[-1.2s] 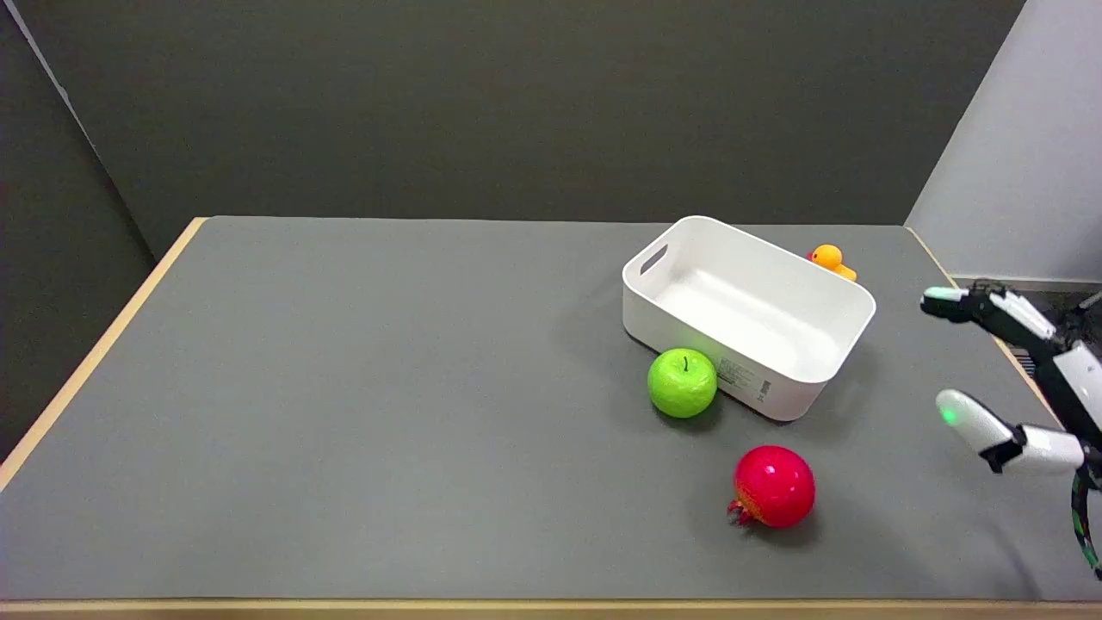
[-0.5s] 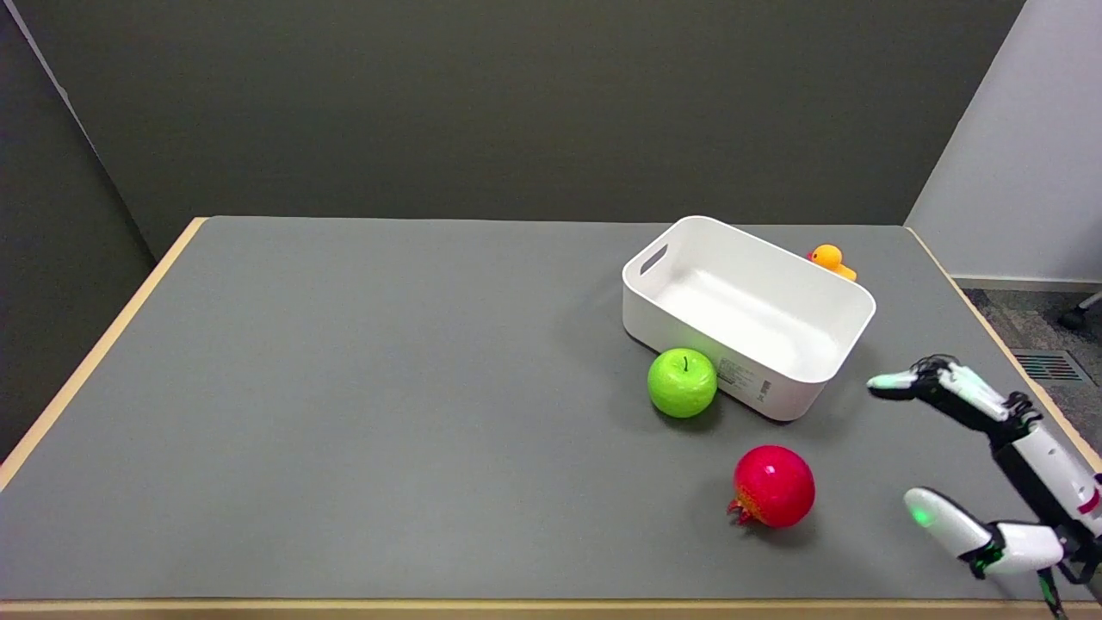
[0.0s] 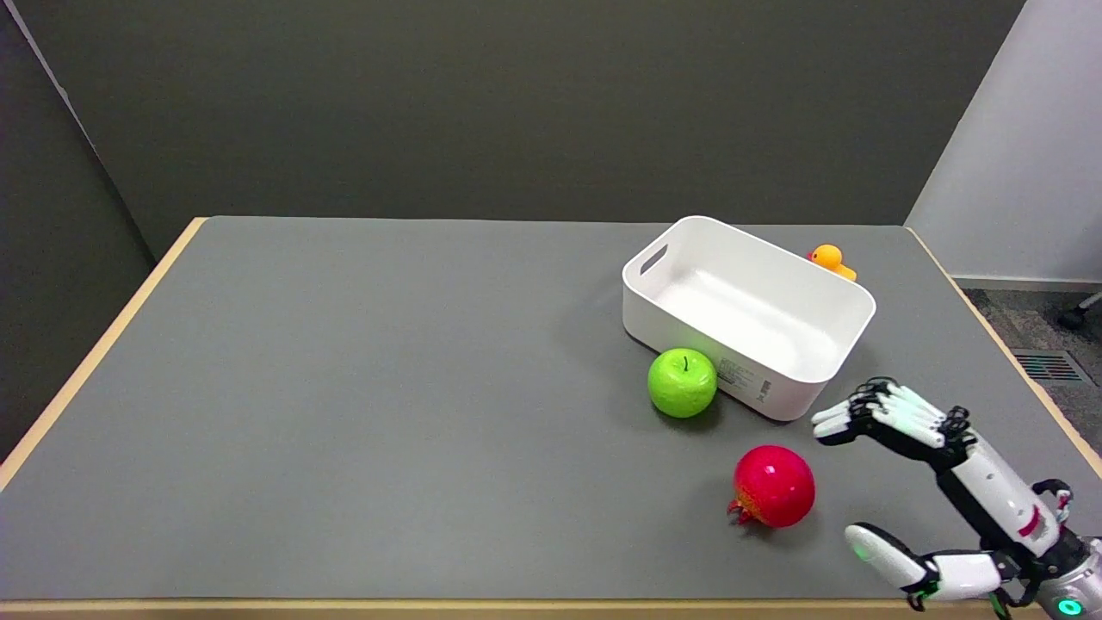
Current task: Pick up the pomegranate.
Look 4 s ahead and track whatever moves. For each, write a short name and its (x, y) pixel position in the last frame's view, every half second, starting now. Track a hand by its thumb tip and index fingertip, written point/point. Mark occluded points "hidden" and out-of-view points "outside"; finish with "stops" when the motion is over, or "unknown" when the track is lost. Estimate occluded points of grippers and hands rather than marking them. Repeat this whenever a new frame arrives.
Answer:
red pomegranate: (773, 486) (773, 486) (773, 486) (773, 486) (774, 486) (777, 488) (780, 491) (789, 460) (808, 405)
five-fingered robot hand: (849, 532)/(818, 434) (816, 525)/(783, 432) (788, 517)/(754, 430) (777, 513)/(743, 430) (768, 520)/(738, 436) (762, 531)/(744, 444) (756, 541)/(751, 453) (761, 508)/(760, 420) (773, 455)/(780, 360)

